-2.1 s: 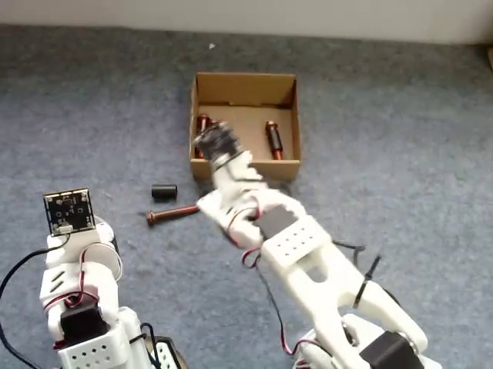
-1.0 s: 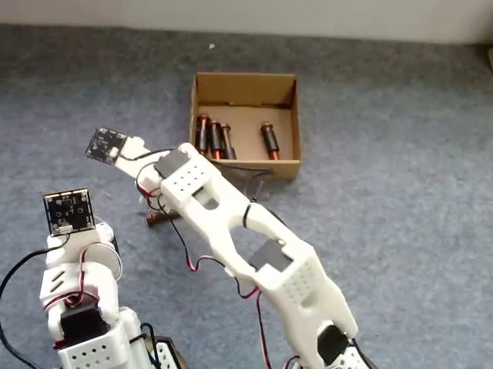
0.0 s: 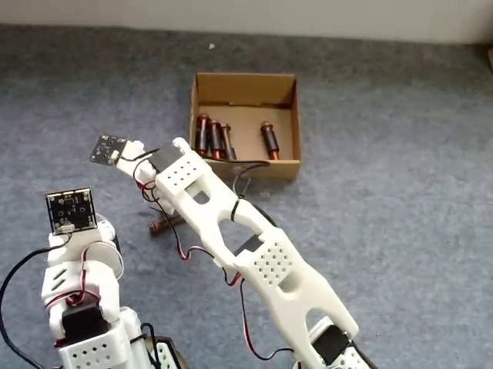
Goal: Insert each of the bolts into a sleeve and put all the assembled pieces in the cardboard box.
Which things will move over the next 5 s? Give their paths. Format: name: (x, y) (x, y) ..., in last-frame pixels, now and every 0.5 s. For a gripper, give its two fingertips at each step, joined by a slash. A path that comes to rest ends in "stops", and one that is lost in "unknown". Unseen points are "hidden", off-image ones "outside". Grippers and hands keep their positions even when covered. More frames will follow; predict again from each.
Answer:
black sleeve: hidden hidden hidden hidden (289, 225) (304, 219) (313, 216) stops
left gripper: (89, 212)/(96, 212) (90, 211)/(97, 211) (94, 210)/(101, 210) (97, 210)/(104, 210) (112, 211)/(121, 213) (136, 216)/(150, 225) (154, 217)/(173, 232) (166, 215)/(183, 233) (173, 218)/(181, 227) (177, 187)/(183, 193) (188, 164)/(196, 168)
right gripper: (165, 201)/(173, 188) (168, 184)/(178, 173) (193, 163)/(204, 153) (252, 194)/(265, 187) (284, 233)/(298, 228) (298, 227)/(313, 225) (306, 224)/(321, 223) stops

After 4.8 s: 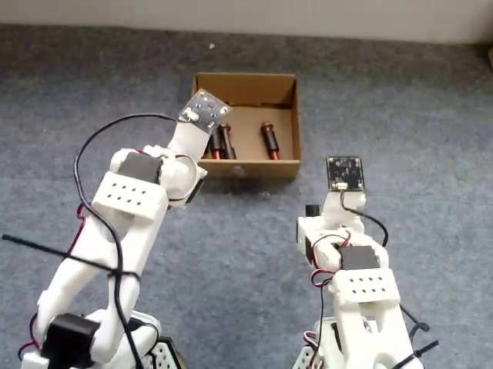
copper bolt: hidden (198, 151) (191, 157) (206, 190) (217, 212) (219, 214) (219, 214) (219, 214) (212, 205) (203, 190) (197, 181)
left gripper: (183, 174)/(190, 178) (195, 149)/(206, 152) (187, 149)/(201, 151) (180, 155)/(196, 159) (173, 165)/(191, 169) (173, 185)/(189, 190) (180, 205)/(196, 212) (190, 211)/(206, 221) (183, 201)/(199, 211) (163, 184)/(181, 192) (159, 177)/(179, 181)

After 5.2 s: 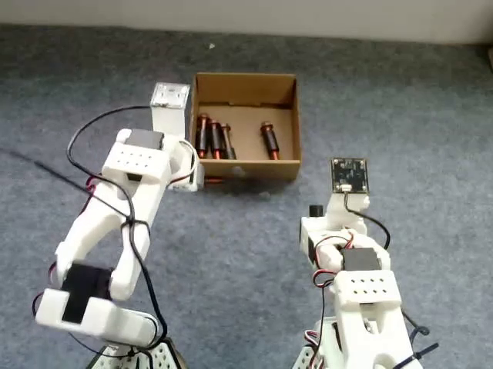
copper bolt: (197, 181) (197, 181) (197, 181) (199, 187) (191, 199) (195, 214) (195, 214) (195, 214) (186, 209) (171, 202) (163, 197)
left gripper: (167, 181)/(188, 182) (169, 185)/(192, 193) (172, 179)/(190, 194) (182, 186)/(187, 194) (172, 197)/(183, 208) (170, 207)/(192, 220) (173, 217)/(203, 219) (176, 233)/(201, 234) (168, 230)/(187, 230) (151, 211)/(168, 208) (143, 197)/(159, 193)

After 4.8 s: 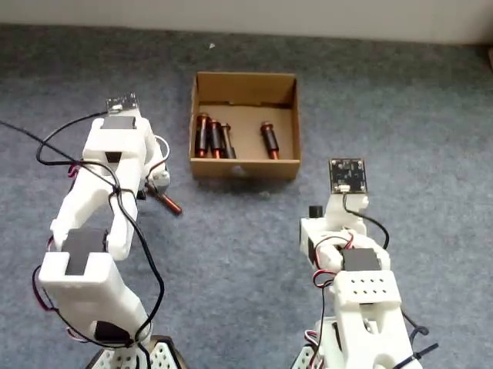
black sleeve: (316, 218) (316, 218) (316, 218) (316, 218) (313, 218) (299, 220) (290, 210) (254, 217) (224, 214) (218, 206) (218, 204)
copper bolt: (163, 198) (163, 196) (163, 194) (163, 192) (163, 189) (180, 175) (193, 176) (195, 174) (188, 168) (187, 164) (199, 173)
left gripper: (142, 199)/(157, 194) (146, 195)/(162, 191) (151, 190)/(166, 188) (154, 187)/(169, 185) (156, 185)/(168, 183) (174, 171)/(185, 171) (187, 166)/(199, 167) (189, 165)/(202, 165) (177, 160)/(195, 160) (173, 158)/(194, 157) (185, 166)/(208, 165)
right gripper: (309, 225)/(324, 224) (309, 225)/(324, 224) (309, 225)/(324, 224) (309, 225)/(324, 224) (306, 226)/(321, 224) (291, 228)/(307, 224) (279, 213)/(297, 211) (244, 220)/(262, 214) (214, 217)/(232, 208) (206, 207)/(226, 198) (206, 205)/(226, 196)

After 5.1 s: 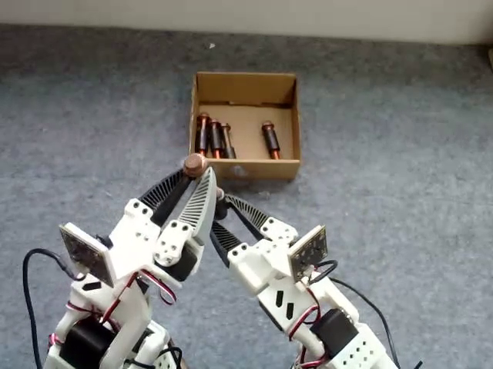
black sleeve: (218, 204) (218, 204) (218, 205) (231, 201) (278, 186) (275, 163) (254, 129) (252, 133) (250, 140) (247, 146) (246, 149)
copper bolt: (203, 175) (209, 183) (213, 195) (229, 200) (278, 185) (275, 163) (255, 132) hidden hidden (250, 151) (250, 151)
left gripper: (189, 168)/(211, 168) (194, 174)/(216, 174) (191, 174)/(219, 177) (180, 174)/(206, 177) (146, 170)/(153, 168) (139, 187)/(146, 187) (138, 191)/(145, 191) stops
right gripper: (206, 205)/(226, 196) (206, 206)/(225, 194) (206, 206)/(225, 194) (219, 201)/(238, 192) (267, 184)/(287, 181) (263, 164)/(283, 160) (245, 134)/(263, 130) (246, 140)/(262, 136) (252, 156)/(265, 153) (259, 173)/(269, 170) (268, 196)/(274, 194)

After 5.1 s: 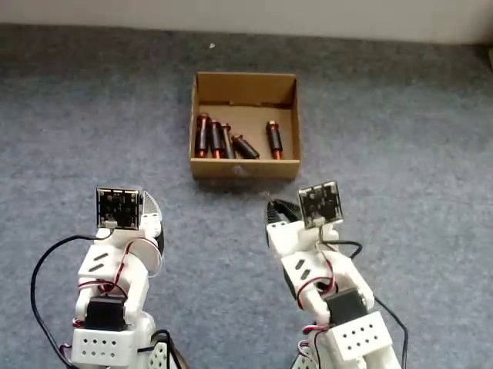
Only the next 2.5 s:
left gripper: (138, 191)/(145, 191) (140, 205)/(147, 205) (142, 219)/(149, 219) (142, 262)/(149, 263) stops
right gripper: (270, 201)/(276, 200) (283, 227)/(289, 225) (296, 253)/(302, 251) (298, 260)/(304, 258) stops

